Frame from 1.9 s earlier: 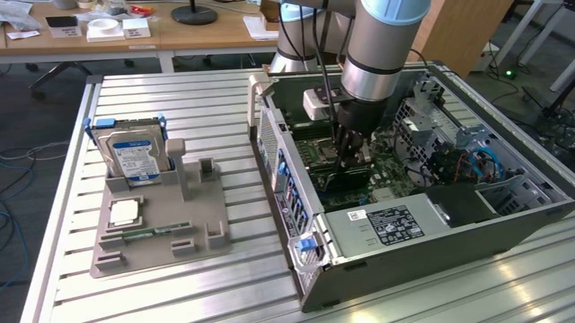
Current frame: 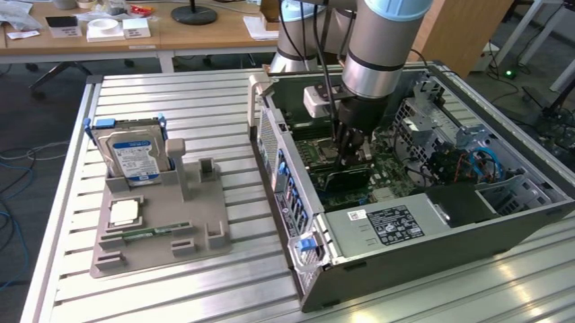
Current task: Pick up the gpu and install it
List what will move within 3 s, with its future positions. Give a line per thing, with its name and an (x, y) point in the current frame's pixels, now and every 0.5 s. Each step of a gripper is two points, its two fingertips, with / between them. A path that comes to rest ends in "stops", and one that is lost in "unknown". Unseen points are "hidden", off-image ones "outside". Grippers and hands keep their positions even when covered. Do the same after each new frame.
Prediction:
gripper: (340, 168)/(340, 169) (341, 165)/(341, 166) (342, 162)/(342, 162) (343, 157)/(344, 157) (345, 151)/(345, 152) (347, 144)/(347, 145) (352, 128)/(352, 128)

